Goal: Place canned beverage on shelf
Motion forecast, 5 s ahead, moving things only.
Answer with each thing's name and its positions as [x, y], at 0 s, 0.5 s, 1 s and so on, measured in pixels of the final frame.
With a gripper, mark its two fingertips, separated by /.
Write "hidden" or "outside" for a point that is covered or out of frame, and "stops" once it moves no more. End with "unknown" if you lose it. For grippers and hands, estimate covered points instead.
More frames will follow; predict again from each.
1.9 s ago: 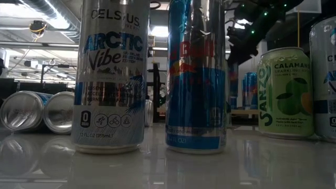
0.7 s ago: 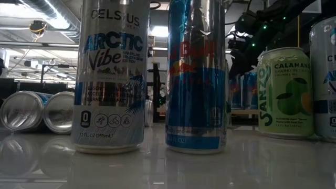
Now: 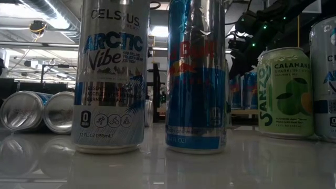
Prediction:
right gripper: [222, 78]/[234, 78] [222, 78]/[234, 78] [222, 76]/[233, 77] [219, 57]/[234, 59] [216, 45]/[233, 48] [211, 36]/[229, 38] [184, 37]/[207, 37] [121, 45]/[144, 45] [80, 59]/[107, 59] [49, 72]/[77, 72] [41, 99]/[72, 98]

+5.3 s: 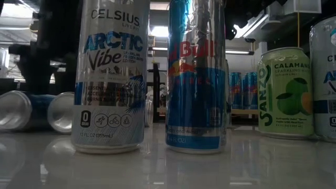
blue and silver Red Bull can: [70, 112] [77, 112] [75, 112] [67, 112] [58, 112] [47, 111] [34, 110] [14, 110] [2, 109] hidden hidden
right gripper: [37, 114]/[69, 113] [38, 119]/[60, 119] [57, 97]/[76, 97] [89, 58]/[109, 58] [115, 31]/[134, 31] [127, 25]/[143, 25] [122, 33]/[138, 33] stops

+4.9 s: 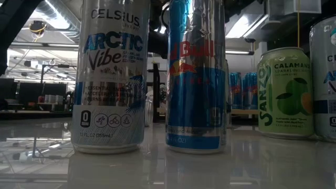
right gripper: [121, 34]/[136, 34] [121, 34]/[136, 34] [121, 34]/[136, 34] [121, 34]/[136, 34] [131, 36]/[146, 36] [169, 43]/[183, 43] [185, 47]/[198, 47] [189, 47]/[203, 47] stops

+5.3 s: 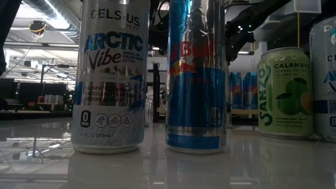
right gripper: [192, 47]/[205, 47] [194, 49]/[207, 49] [196, 51]/[209, 51] [198, 55]/[211, 55] [201, 61]/[214, 61] [202, 65]/[215, 65] [203, 68]/[217, 68] [205, 71]/[218, 71] [205, 71]/[218, 71] [196, 62]/[209, 62] [192, 59]/[205, 59]
left gripper: outside outside outside [190, 46]/[209, 46] [189, 56]/[206, 56] [189, 58]/[205, 58] [190, 59]/[205, 59] [192, 60]/[205, 60] [192, 60]/[205, 60] [186, 54]/[201, 54] [184, 48]/[200, 48]

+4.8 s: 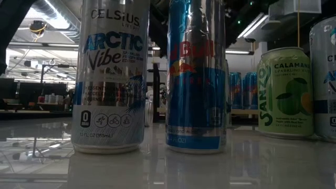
right gripper: [192, 58]/[205, 58] [192, 61]/[205, 61] [194, 68]/[207, 68] [194, 68]/[207, 68] [196, 70]/[209, 70] [198, 73]/[210, 73] [199, 76]/[211, 76] stops
left gripper: [184, 50]/[200, 50] [184, 47]/[200, 47] [184, 47]/[200, 47] [184, 47]/[200, 47] [184, 47]/[200, 47] [184, 47]/[200, 47] [184, 47]/[200, 47] [180, 35]/[197, 35] outside outside outside

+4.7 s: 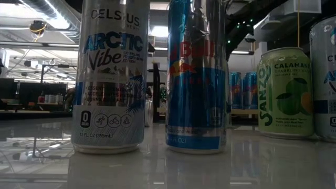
right gripper: [200, 76]/[211, 76] [201, 80]/[212, 80] [201, 83]/[213, 83] [199, 83]/[214, 83] [198, 83]/[215, 83] [198, 81]/[215, 81] [192, 66]/[210, 66] [126, 55]/[144, 55] [58, 61]/[82, 60] [21, 56]/[36, 50] [0, 45]/[3, 44]

